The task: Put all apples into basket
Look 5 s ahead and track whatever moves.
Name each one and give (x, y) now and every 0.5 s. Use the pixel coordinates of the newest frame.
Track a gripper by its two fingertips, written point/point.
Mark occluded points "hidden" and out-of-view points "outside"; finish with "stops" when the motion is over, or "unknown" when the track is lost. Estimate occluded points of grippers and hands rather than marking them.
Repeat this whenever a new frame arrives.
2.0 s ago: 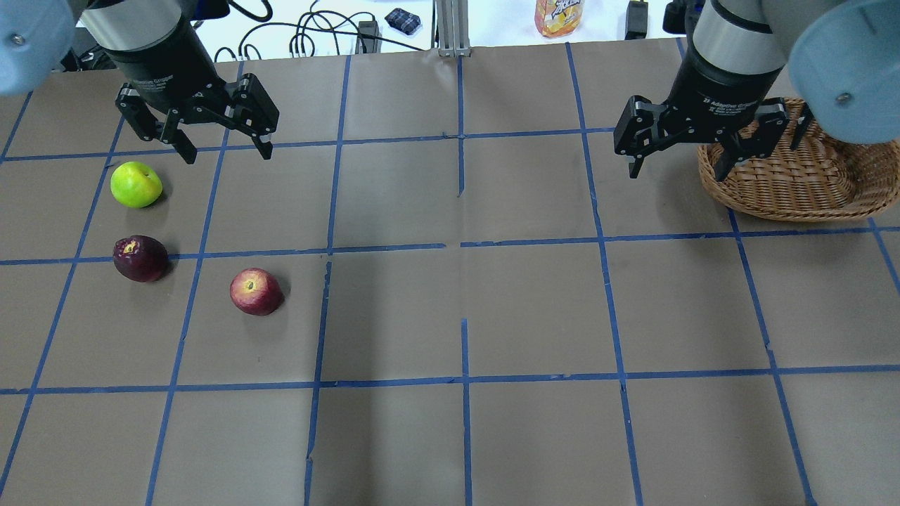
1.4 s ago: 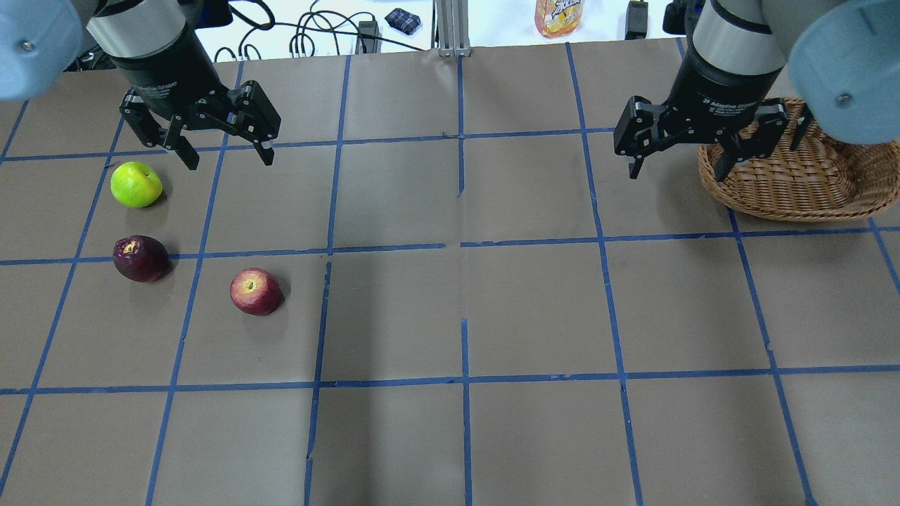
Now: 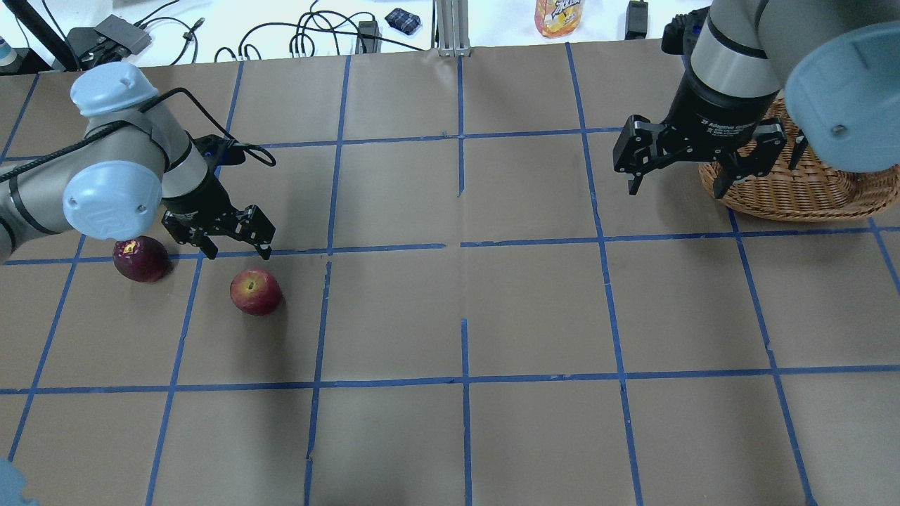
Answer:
red apple: (255, 291) (255, 291) (255, 291) (288, 284) (343, 276) (440, 268) (468, 264) stops
robot's left gripper: (216, 254)/(266, 254) (231, 278)/(279, 279) (235, 288)/(282, 289) (241, 279)/(281, 280) (331, 277)/(373, 269) (419, 264)/(463, 255) (449, 264)/(494, 257) (430, 238)/(483, 228) (251, 186)/(308, 181) (106, 206)/(157, 206) (98, 239)/(143, 240)
robot's right gripper: (634, 189)/(712, 193) (634, 189)/(711, 193) (634, 189)/(711, 192) (634, 189)/(711, 193) (634, 190)/(711, 193) (637, 194)/(715, 196) (638, 211)/(714, 212) (631, 223)/(704, 225) (603, 220)/(670, 226) (508, 218)/(566, 233) (451, 243)/(502, 258)

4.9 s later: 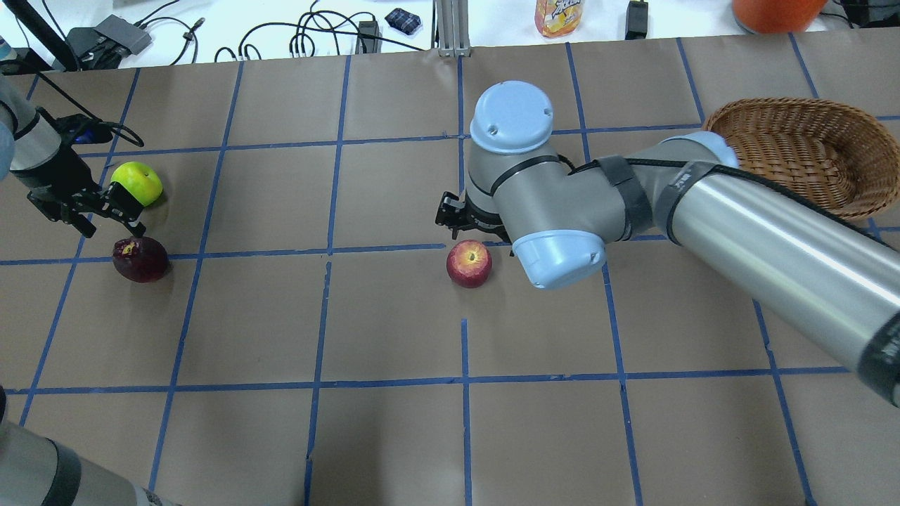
red apple: (470, 263) (470, 263) (468, 264) (481, 245) (577, 190) (728, 141) (811, 141) (808, 152) (796, 162) stops
dark purple apple: (141, 259) (141, 259) (141, 258) (169, 238) (252, 223) (380, 229) (472, 253) (486, 268) stops
robot's left gripper: (94, 234)/(140, 234) (110, 248)/(153, 250) (117, 252)/(155, 254) (133, 232)/(166, 234) (222, 212)/(258, 213) (366, 219)/(408, 213) (461, 256)/(501, 248) (463, 265)/(510, 257) (393, 220)/(447, 211) (188, 187)/(239, 190) (119, 174)/(165, 184)
robot's right gripper: (461, 235)/(513, 251) (446, 255)/(495, 269) (446, 261)/(494, 273) (453, 251)/(493, 262) (549, 175)/(593, 191) (711, 128)/(763, 134) (791, 143)/(841, 142) (781, 148)/(827, 148) (770, 162)/(813, 162) (766, 151)/(819, 149) (715, 136)/(774, 132)

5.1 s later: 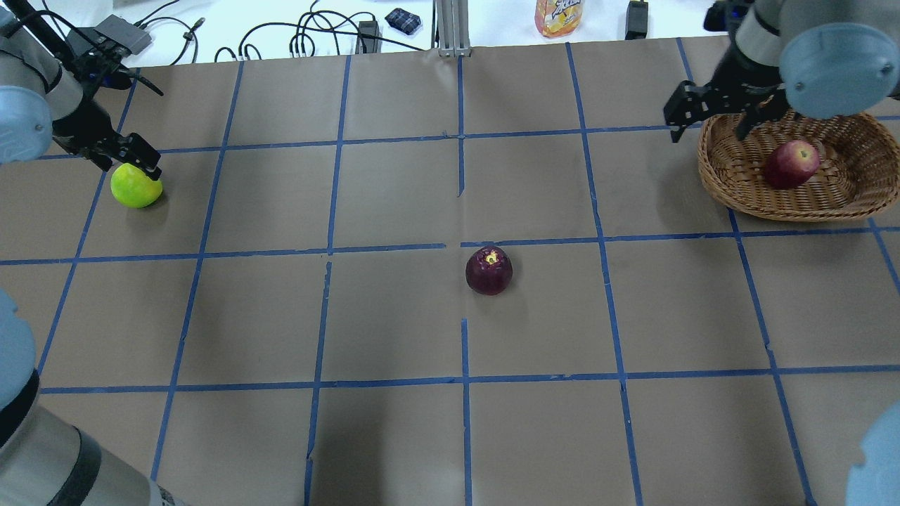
dark purple apple: (488, 271) (488, 271) (488, 271) (488, 271) (488, 271) (488, 270) (498, 236) (582, 172) (742, 130) (845, 126) (859, 140)
green apple: (136, 184) (136, 184) (136, 184) (137, 184) (141, 184) (142, 184) (139, 177) (194, 168) (334, 179) (449, 196) (502, 204)
robot's left gripper: (110, 168)/(156, 176) (98, 174)/(142, 173) (96, 181)/(140, 178) (102, 185)/(145, 181) (118, 183)/(156, 178) (121, 183)/(156, 178) (114, 173)/(150, 169) (165, 164)/(202, 162) (313, 174)/(357, 169) (439, 202)/(482, 193) (489, 205)/(529, 195)
robot's right gripper: (676, 137)/(735, 136) (532, 172)/(591, 182) (475, 221)/(529, 234) (463, 248)/(513, 261) (465, 264)/(514, 277) (466, 267)/(512, 280) (470, 239)/(513, 251) (551, 168)/(600, 176) (722, 123)/(774, 124) (842, 127)/(895, 120) (845, 140)/(893, 132)

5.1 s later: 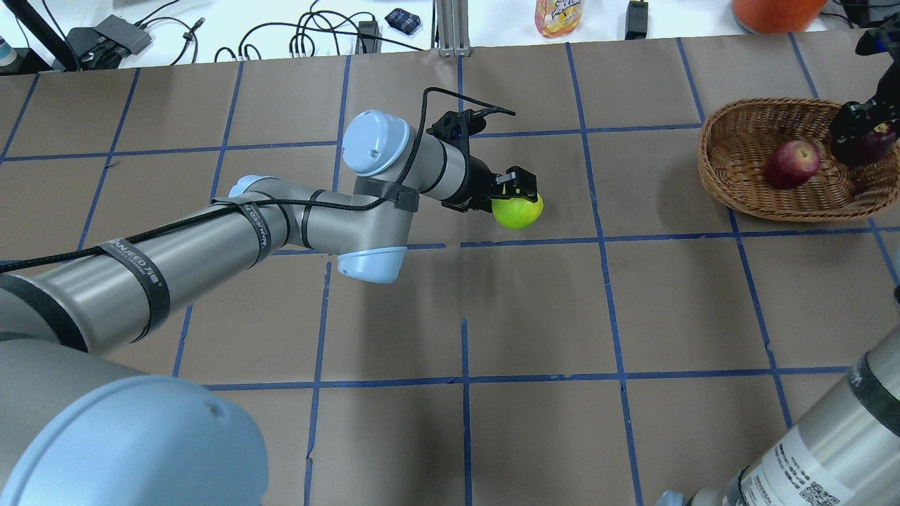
dark purple apple: (863, 143) (855, 156) (846, 158) (848, 157) (848, 157) (848, 157) (848, 157) hidden hidden hidden (848, 157)
green apple: (517, 207) (523, 215) (539, 215) (531, 214) (525, 219) (522, 215) (520, 212) (520, 212) (520, 212) (519, 215) (535, 207)
robot's left gripper: (495, 207)/(534, 197) (496, 216)/(537, 204) (498, 213)/(539, 198) (481, 199)/(525, 180) (429, 188)/(479, 166) (291, 178)/(354, 168) (202, 156)/(278, 148) (204, 145)/(280, 139) (179, 140)/(258, 137) (178, 136)/(255, 135) (187, 137)/(263, 135)
robot's right gripper: (840, 146)/(887, 137) (832, 159)/(883, 150) (854, 155)/outside (801, 116)/(865, 114) (661, 110)/(723, 116) (572, 129)/(628, 132) (529, 142)/(578, 157) (516, 162)/(560, 184) (510, 181)/(552, 205) (505, 195)/(547, 218) (499, 206)/(540, 228)

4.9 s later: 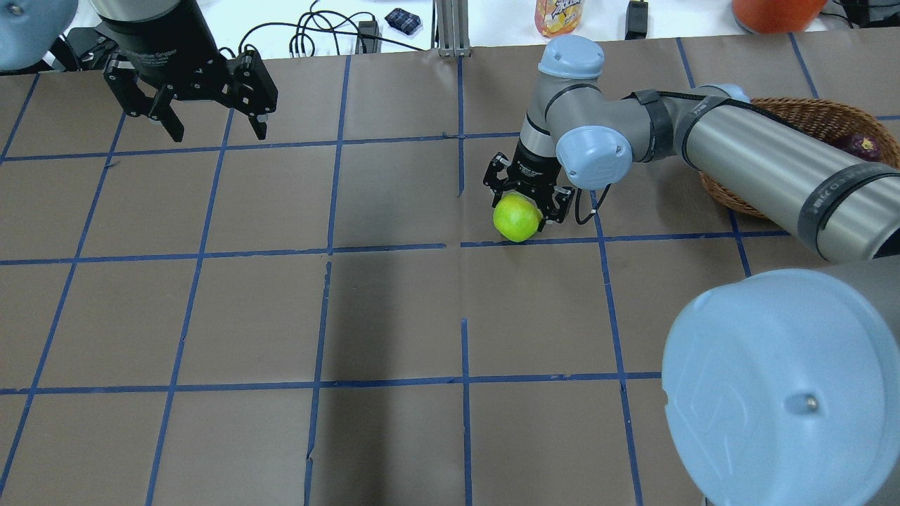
green apple: (517, 216) (577, 183) (637, 149) (762, 141) (781, 141) (770, 144) (761, 150) stops
robot's right gripper: (498, 206)/(540, 228) (516, 189)/(558, 208) (611, 144)/(663, 155) (745, 138)/(803, 138) (752, 144)/(807, 142) (748, 133)/(805, 131) (756, 131)/(816, 129) (793, 129)/(867, 125) (766, 136)/(850, 128) (669, 162)/(750, 156) (627, 160)/(705, 163)

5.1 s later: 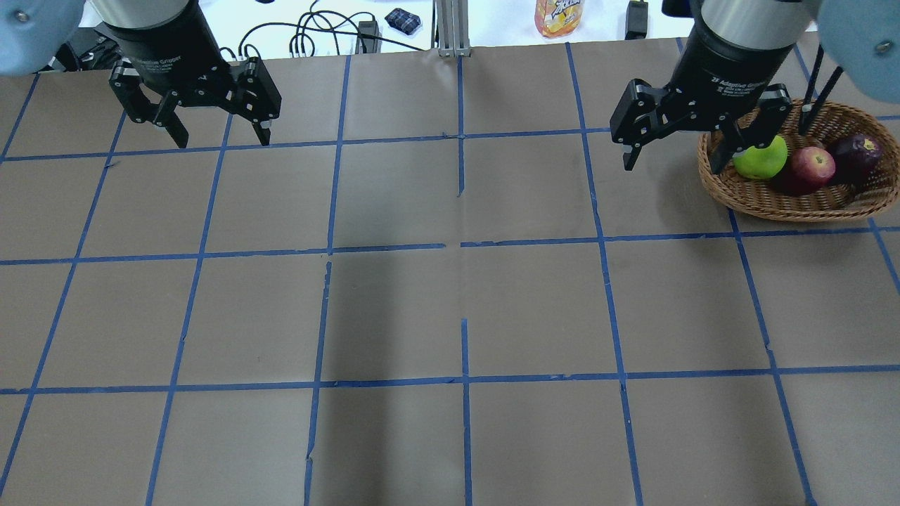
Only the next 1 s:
robot's right gripper: (629, 165)/(708, 168) (634, 169)/(714, 173) (642, 182)/(724, 187)

